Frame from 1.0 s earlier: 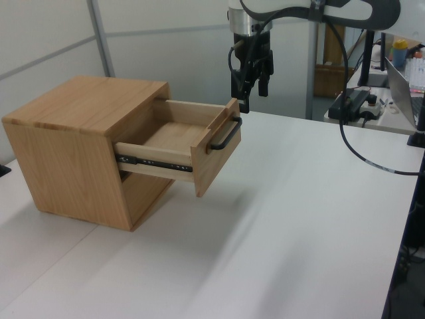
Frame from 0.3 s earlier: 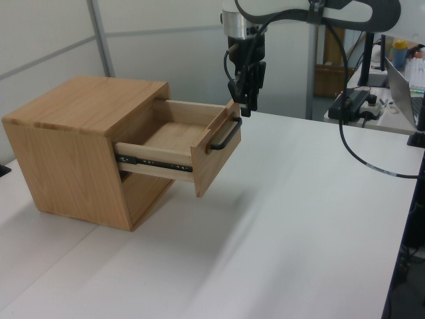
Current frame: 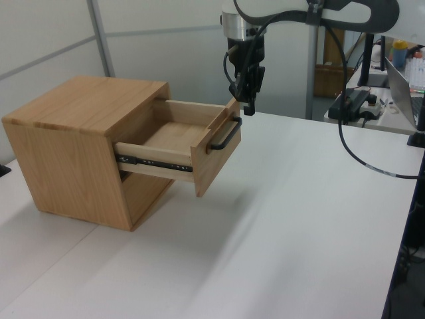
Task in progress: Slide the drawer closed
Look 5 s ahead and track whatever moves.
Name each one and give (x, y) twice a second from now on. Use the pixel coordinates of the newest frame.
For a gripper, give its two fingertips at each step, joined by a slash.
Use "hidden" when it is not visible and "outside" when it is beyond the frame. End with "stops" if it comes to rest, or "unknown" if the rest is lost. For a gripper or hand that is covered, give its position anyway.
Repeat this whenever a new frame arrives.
wooden drawer with black handle: (178, 142) (178, 142) (178, 142) (152, 137) (116, 132) (112, 131) stops
gripper: (247, 115)/(246, 116) (246, 136)/(246, 137) (234, 148)/(234, 149) (206, 144)/(206, 144) (160, 139)/(160, 139) (148, 138)/(148, 138) (158, 132)/(158, 132) (203, 127)/(203, 127) (237, 121)/(234, 124) (242, 115)/(230, 127) (244, 108)/(227, 124)

